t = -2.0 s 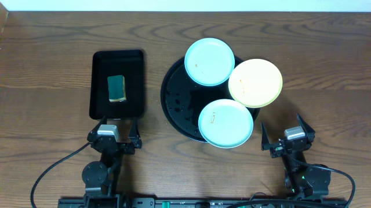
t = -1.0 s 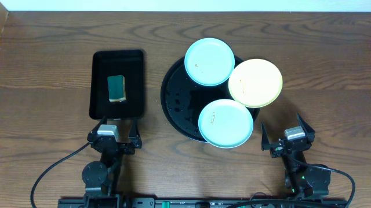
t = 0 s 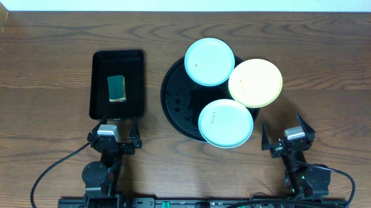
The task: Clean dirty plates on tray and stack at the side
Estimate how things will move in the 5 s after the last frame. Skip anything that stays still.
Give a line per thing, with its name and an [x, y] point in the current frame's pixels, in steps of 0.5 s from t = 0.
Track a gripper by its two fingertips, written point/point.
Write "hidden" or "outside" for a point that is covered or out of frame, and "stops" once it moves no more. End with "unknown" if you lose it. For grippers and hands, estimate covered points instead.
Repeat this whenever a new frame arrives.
robot's left gripper: [111, 117]/[138, 118] [111, 119]/[137, 119] [87, 100]/[120, 96] [106, 71]/[124, 68] [112, 87]/[130, 83] [109, 97]/[127, 92] [114, 101]/[127, 97] [112, 101]/[128, 96] [109, 85]/[127, 80] [118, 80]/[119, 80] [109, 86]/[127, 81]

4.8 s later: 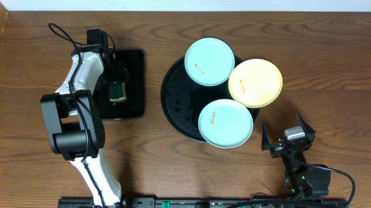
green and yellow sponge: [117, 89] [115, 86] [114, 81] [113, 69] [115, 72] [116, 73] [118, 75] [118, 77] stops
robot's left gripper: [109, 84]/[127, 79] [115, 90]/[125, 87] [109, 71]/[111, 71] [113, 65]/[114, 65] [114, 68]/[116, 68] [115, 69]/[116, 68] [119, 76]/[120, 75] stops
robot's right gripper: [263, 123]/[295, 115] [263, 123]/[295, 115] [263, 123]/[295, 115] [263, 123]/[295, 115] [263, 123]/[295, 115] [267, 121]/[300, 112] [258, 107]/[281, 103] [258, 121]/[268, 122] [251, 126]/[263, 128] [249, 128]/[256, 130] [252, 128]/[254, 129]

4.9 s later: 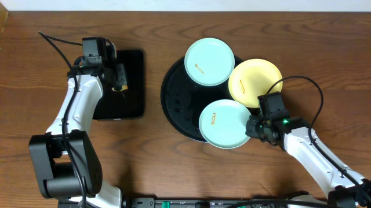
green and yellow sponge: [119, 79] [119, 79] [119, 72] [119, 63] [119, 54] [115, 53] [123, 61] [147, 77] [175, 94] [204, 111] [213, 116]
light blue plate: [226, 124] [225, 108] [224, 103] [221, 102] [219, 102] [221, 110] [224, 116] [224, 118] [225, 120] stops
robot's left gripper: [119, 77]/[120, 76] [119, 77]/[120, 77] [122, 71]/[123, 71] [126, 61]/[127, 61] [120, 51]/[121, 51] [111, 54]/[113, 54] [120, 61]/[121, 61] [156, 71]/[157, 70] [192, 95]/[194, 95] [210, 114]/[211, 114] [214, 117]/[215, 117]
robot's right gripper: [251, 129]/[255, 130] [253, 121]/[253, 121] [256, 97]/[256, 97] [242, 89]/[242, 89] [243, 90]/[243, 90] [251, 103]/[251, 103] [249, 111]/[249, 111] [251, 120]/[251, 120] stops

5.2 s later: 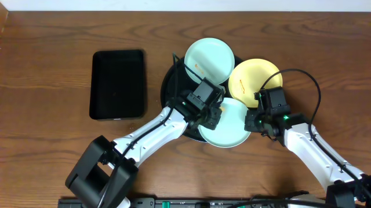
green and yellow sponge: [213, 115] [213, 118] [215, 119] [217, 120] [218, 119] [219, 117] [218, 113] [216, 109] [216, 108] [222, 98] [218, 100]
robot's left gripper: [214, 116]/[215, 117] [214, 121]/[215, 122] [217, 124]/[218, 124] [218, 121]/[219, 122] [218, 119]/[219, 119] [218, 114]/[219, 115] [218, 109]/[219, 110] [218, 106]/[219, 106] [218, 103]/[219, 104] [224, 94]/[225, 95] [218, 90]/[219, 90]

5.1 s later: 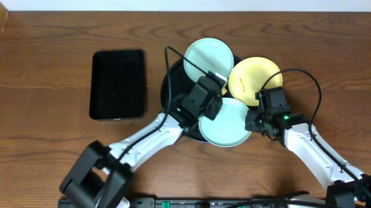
green and yellow sponge: [216, 101] [219, 110] [222, 101] [197, 78] [129, 74] [128, 81] stops
light blue plate: [225, 122] [226, 122] [226, 123] [224, 116] [219, 83] [211, 70] [229, 67] [278, 62] [305, 72] [309, 83] [310, 85]
robot's left gripper: [216, 96]/[217, 97] [218, 106]/[219, 107] [225, 97]/[227, 98] [194, 67]/[196, 68] [126, 73]/[127, 72] [130, 80]/[130, 79] stops
robot's right gripper: [251, 121]/[251, 121] [251, 120]/[251, 120] [251, 120]/[251, 120] [251, 116]/[251, 116] [245, 73]/[245, 73] [231, 62]/[231, 62] [234, 61]/[234, 61] [293, 55]/[293, 55] [338, 74]/[338, 74] [332, 88]/[339, 94] [303, 60]/[315, 61]

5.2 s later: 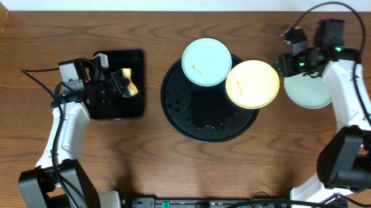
yellow plate: [253, 84] [253, 84] [253, 84] [252, 91] [248, 99] [241, 104] [235, 109] stops
robot's right gripper: [274, 64]/[286, 61] [272, 72]/[284, 69] [274, 79]/[283, 76] [273, 88]/[276, 87] [283, 83]/[283, 83] [259, 97]/[259, 97] [258, 118]/[258, 118] [258, 113]/[268, 116] [263, 111]/[274, 114] [256, 114]/[262, 116] [258, 116]/[259, 117]

